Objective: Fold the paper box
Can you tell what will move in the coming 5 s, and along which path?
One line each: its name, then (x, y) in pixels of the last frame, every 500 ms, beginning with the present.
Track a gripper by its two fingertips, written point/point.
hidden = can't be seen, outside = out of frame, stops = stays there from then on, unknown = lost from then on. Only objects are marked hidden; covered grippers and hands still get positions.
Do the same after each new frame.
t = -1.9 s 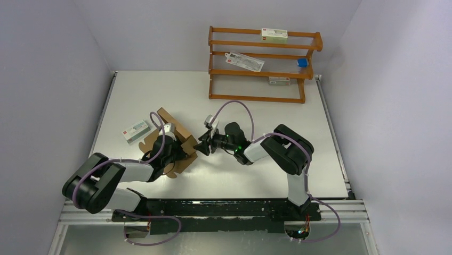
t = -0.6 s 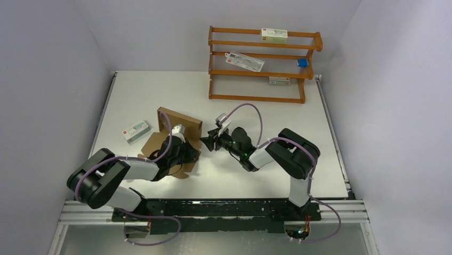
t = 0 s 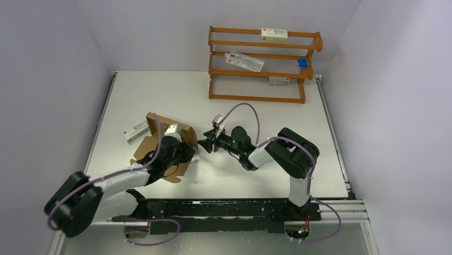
brown cardboard box: (167, 147) (167, 147) (166, 148) (166, 149) (167, 155) (164, 159) (164, 163) stops
robot's left gripper: (194, 151)/(195, 150) (170, 148)/(175, 146) (175, 154)/(178, 153) (178, 154)/(181, 153) (180, 154)/(183, 154) (182, 156)/(185, 155) (173, 135)/(181, 134) (149, 126)/(168, 123) (151, 136)/(166, 133) (155, 135)/(168, 133) (158, 134)/(170, 133)
robot's right gripper: (197, 141)/(203, 134) (196, 143)/(202, 135) (192, 142)/(197, 133) (188, 141)/(195, 132) (186, 137)/(192, 127) (185, 136)/(191, 127) (185, 141)/(191, 131) (185, 143)/(190, 134) (185, 145)/(189, 135) (180, 142)/(185, 131) (179, 143)/(184, 133)

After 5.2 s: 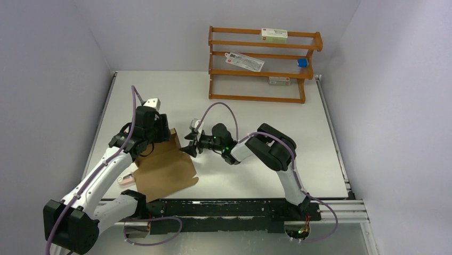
brown cardboard box: (164, 164) (165, 163) (168, 163) (171, 165) (178, 165) (181, 160) (182, 156) (188, 154) (194, 151) stops
robot's left gripper: (159, 134)/(170, 133) (161, 133)/(172, 133) (163, 133)/(174, 133) (162, 123)/(177, 122) (174, 131)/(188, 131) (177, 130)/(188, 130) (175, 129)/(184, 129) (179, 130)/(187, 129) (177, 133)/(186, 132) stops
robot's right gripper: (180, 149)/(184, 138) (176, 145)/(179, 135) (177, 141)/(180, 136) (179, 139)/(181, 135) (183, 135)/(184, 133) (185, 131)/(186, 129) (187, 128)/(188, 127) (190, 125)/(191, 124) (190, 127)/(194, 125) (192, 135)/(198, 130) (213, 118)/(224, 116)

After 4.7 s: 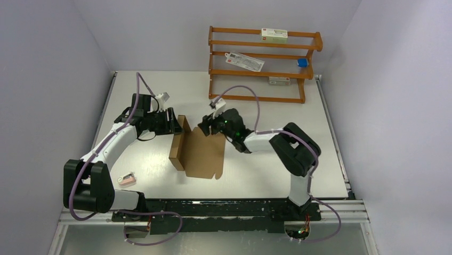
brown cardboard box: (197, 149) (195, 149) (193, 148) (193, 149) (203, 143) (213, 137) (220, 136) stops
robot's left gripper: (175, 132)/(183, 131) (173, 134)/(180, 132) (171, 135)/(177, 133) (172, 135)/(177, 133) (178, 146)/(184, 144) (182, 157)/(192, 153) (185, 149)/(191, 146) (178, 139)/(189, 135) (175, 108)/(190, 112) (187, 101)/(195, 112) (200, 105)/(202, 114)
robot's right gripper: (199, 124)/(208, 118) (220, 128)/(231, 128) (218, 135)/(226, 137) (219, 141)/(221, 142) (221, 119)/(221, 119) (226, 102)/(227, 102) (217, 107)/(217, 107) (213, 111)/(214, 108) (229, 109)/(242, 95) (247, 125)/(259, 114) (252, 128)/(258, 120)

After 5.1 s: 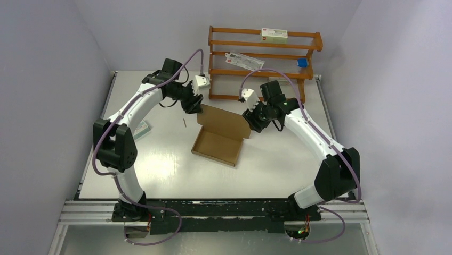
brown cardboard box: (221, 136) (221, 136) (222, 136) (222, 135) (222, 132) (221, 129) (221, 127) (223, 126) (223, 128) (221, 132) (217, 132)
robot's left gripper: (201, 104)/(204, 113) (201, 109)/(202, 116) (201, 112)/(201, 116) (200, 114)/(201, 115) (199, 115)/(199, 115) (196, 111)/(196, 111) (199, 113)/(199, 113) (201, 113)/(201, 113) (203, 112)/(204, 112) (202, 119)/(203, 118) (198, 129)/(200, 129)
robot's right gripper: (251, 128)/(257, 121) (249, 127)/(252, 123) (249, 126)/(250, 123) (249, 124)/(249, 124) (248, 118)/(248, 118) (241, 118)/(242, 118) (243, 112)/(243, 112) (242, 110)/(242, 111) (244, 115)/(244, 115) (243, 122)/(244, 122) (241, 130)/(241, 130)

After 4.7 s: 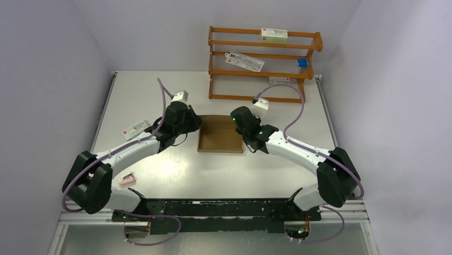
brown cardboard box: (220, 134) (215, 131) (215, 134) (215, 137) (215, 138) (214, 156) (214, 160) stops
robot's left gripper: (201, 121)/(202, 121) (197, 138)/(199, 137) (190, 142)/(198, 141) (169, 113)/(183, 108) (189, 113)/(198, 112) (191, 142)/(198, 142) (177, 128)/(191, 126) (169, 136)/(183, 134) (170, 143)/(184, 141) (176, 153)/(188, 151) (184, 156)/(195, 155)
robot's right gripper: (242, 124)/(243, 124) (240, 135)/(240, 135) (235, 140)/(245, 141) (239, 111)/(255, 114) (232, 118)/(246, 119) (234, 137)/(247, 138) (230, 122)/(245, 120) (208, 151)/(218, 141) (208, 171)/(211, 166) (206, 174)/(216, 163) (238, 159)/(249, 158)

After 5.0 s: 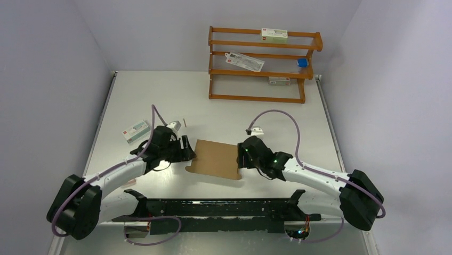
brown cardboard box: (215, 159) (213, 154) (211, 149) (209, 145) (209, 142) (209, 140) (207, 138) (202, 132) (204, 127) stops
robot's left gripper: (184, 156)/(196, 155) (189, 152)/(195, 152) (187, 143)/(194, 142) (164, 130)/(180, 124) (159, 134)/(174, 127) (163, 136)/(177, 130) (161, 128)/(176, 122) (155, 111)/(171, 109) (158, 110)/(174, 111) (166, 115)/(180, 118) (169, 108)/(181, 113)
robot's right gripper: (238, 159)/(249, 158) (232, 151)/(238, 152) (229, 142)/(239, 141) (211, 155)/(222, 144) (212, 167)/(215, 155) (212, 158)/(213, 153) (210, 147)/(210, 146) (207, 129)/(207, 129) (208, 121)/(209, 121) (208, 122)/(211, 116) (206, 127)/(214, 111)

